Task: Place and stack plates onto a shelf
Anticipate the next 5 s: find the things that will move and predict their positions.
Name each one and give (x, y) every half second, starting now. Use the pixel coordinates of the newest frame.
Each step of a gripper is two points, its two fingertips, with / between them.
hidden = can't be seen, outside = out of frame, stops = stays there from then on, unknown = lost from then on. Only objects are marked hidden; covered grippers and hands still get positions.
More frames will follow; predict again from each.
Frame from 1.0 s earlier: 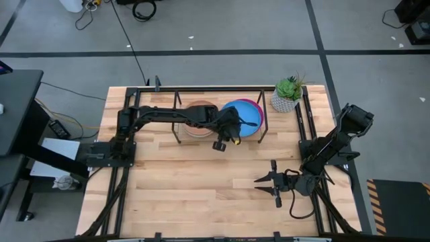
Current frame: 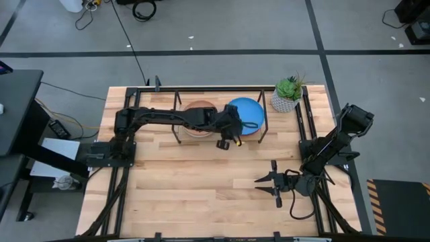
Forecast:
robot's left gripper: (236, 125)/(235, 131) (253, 121)/(254, 127) (254, 120)/(255, 126) (241, 134)/(241, 140) (223, 108)/(225, 114) (218, 108)/(220, 113) (224, 116)/(226, 123) (204, 128)/(206, 135) (189, 126)/(191, 132) (182, 127)/(183, 133) (174, 130)/(176, 135)
robot's right gripper: (255, 187)/(254, 182) (255, 187)/(254, 182) (255, 187)/(254, 182) (259, 188)/(258, 183) (258, 187)/(258, 182) (257, 186)/(257, 181) (258, 187)/(257, 181) (260, 176)/(260, 171) (268, 166)/(267, 161) (271, 162)/(270, 157) (274, 152)/(274, 147)

